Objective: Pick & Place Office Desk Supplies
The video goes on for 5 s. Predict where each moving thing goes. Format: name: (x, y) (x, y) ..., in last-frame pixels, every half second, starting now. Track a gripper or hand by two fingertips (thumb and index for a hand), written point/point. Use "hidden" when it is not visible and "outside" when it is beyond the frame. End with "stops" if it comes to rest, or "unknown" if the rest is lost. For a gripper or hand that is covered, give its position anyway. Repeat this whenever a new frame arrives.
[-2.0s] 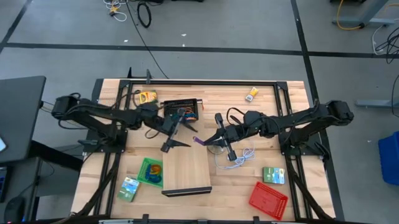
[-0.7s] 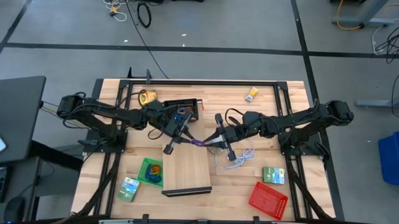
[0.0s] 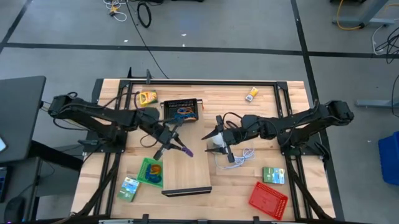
purple coiled cable: (187, 151) (171, 152) (158, 158) (148, 164) (152, 169) hidden (152, 172) stops
robot's left gripper: (188, 151)/(187, 151) (171, 150)/(171, 151) (152, 153)/(152, 153) (147, 164)/(147, 164) (151, 170)/(150, 172) (154, 171)/(149, 181) (160, 161)/(155, 174) (149, 144)/(144, 156) (151, 130)/(149, 142) (153, 120)/(155, 130) (154, 114)/(158, 122)
robot's right gripper: (205, 151)/(201, 139) (206, 156)/(203, 146) (207, 157)/(203, 146) (207, 157)/(203, 147) (207, 157)/(203, 147) (207, 157)/(204, 147) (207, 157)/(204, 148) (207, 158)/(204, 148) (208, 144)/(206, 134) (222, 115)/(222, 106) (231, 94)/(234, 87)

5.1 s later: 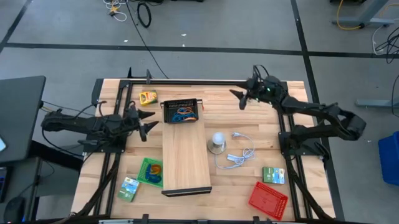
robot's right gripper: (230, 90)/(233, 84) (213, 96)/(215, 91) (206, 103)/(207, 97) (207, 105)/(207, 105) (206, 105)/(206, 105) (201, 110)/(201, 110) (201, 110)/(201, 110) (199, 108)/(199, 108) (202, 109)/(202, 109) (205, 109)/(205, 109) (202, 102)/(202, 102)

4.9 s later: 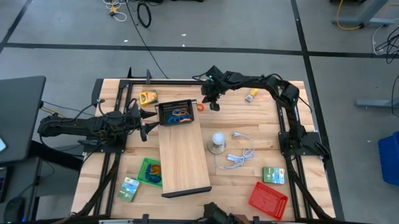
human hand: (227, 222)/(229, 215) (225, 222)/(227, 214) (225, 222)/(228, 215) (221, 223)/(224, 216) (212, 222)/(214, 214) (211, 222)/(212, 214) (215, 221)/(218, 211) (219, 220)/(224, 208) (219, 223)/(225, 217) outside outside
robot's left gripper: (157, 114)/(160, 122) (157, 114)/(160, 122) (157, 113)/(160, 121) (158, 115)/(160, 123) (158, 116)/(160, 124) (159, 118)/(160, 126) (159, 119)/(160, 127) (153, 108)/(156, 116) (150, 103)/(153, 110) (148, 95)/(151, 102) (148, 96)/(151, 103)
robot's right gripper: (202, 102)/(202, 102) (200, 103)/(200, 103) (202, 105)/(202, 105) (208, 109)/(208, 108) (207, 106)/(205, 101) (204, 109)/(202, 105) (206, 110)/(204, 106) (209, 93)/(208, 88) (209, 100)/(209, 99) (213, 144)/(213, 143) (214, 167)/(214, 167)

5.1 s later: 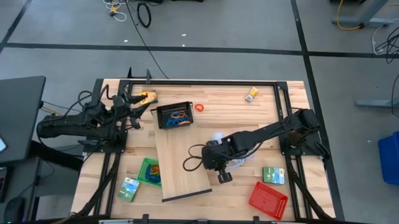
wooden desk shelf: (181, 152) (175, 151) (170, 150) stops
human hand: outside outside outside outside outside (226, 223)/(229, 217) (223, 223)/(226, 217) (221, 223)/(224, 217) (218, 223)/(221, 218) (215, 223)/(218, 219) (214, 223)/(217, 218)
robot's right gripper: (211, 168)/(211, 168) (201, 173)/(201, 173) (192, 166)/(192, 166) (203, 143)/(203, 143) (208, 106)/(209, 99) (205, 101)/(205, 96) (203, 107)/(203, 102) (201, 106)/(201, 101) (201, 104)/(201, 101) (206, 106)/(205, 103) (207, 112)/(205, 106)

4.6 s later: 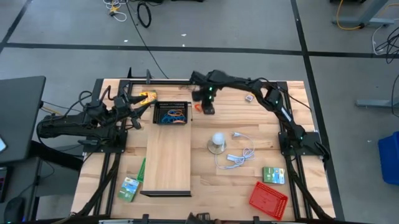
human hand: (214, 223)/(218, 220) (214, 223)/(217, 217) (214, 223)/(216, 215) outside outside outside (213, 219)/(215, 208) (215, 220)/(217, 209) (222, 221)/(225, 211) (223, 221)/(225, 211) (221, 221)/(223, 213)
robot's right gripper: (203, 111)/(203, 106) (208, 109)/(207, 103) (207, 112)/(205, 106) (199, 111)/(197, 108) (203, 100)/(203, 96) (209, 107)/(208, 101) (208, 105)/(205, 99) (209, 102)/(207, 98) (201, 102)/(201, 102) (200, 106)/(200, 105) (212, 99)/(212, 99)

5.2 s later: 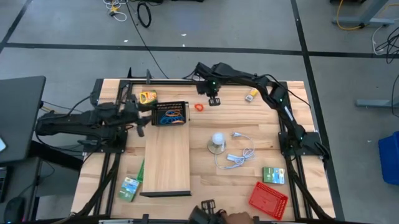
robot's left gripper: (157, 107)/(159, 114) (150, 97)/(154, 103) (146, 101)/(150, 107) (143, 98)/(148, 105) (145, 99)/(149, 104) (155, 97)/(155, 97) (167, 101)/(167, 101) (181, 102)/(181, 102) (203, 109)/(203, 109) (211, 103)/(211, 103) (208, 100)/(208, 100)
robot's right gripper: (209, 96)/(209, 96) (194, 90)/(194, 90) (207, 133)/(207, 133) (214, 150)/(213, 147) (222, 152)/(221, 144) (221, 148)/(221, 146) (225, 156)/(225, 156) (229, 134)/(229, 134) (243, 125)/(243, 125) (247, 123)/(247, 123) (248, 124)/(248, 124)

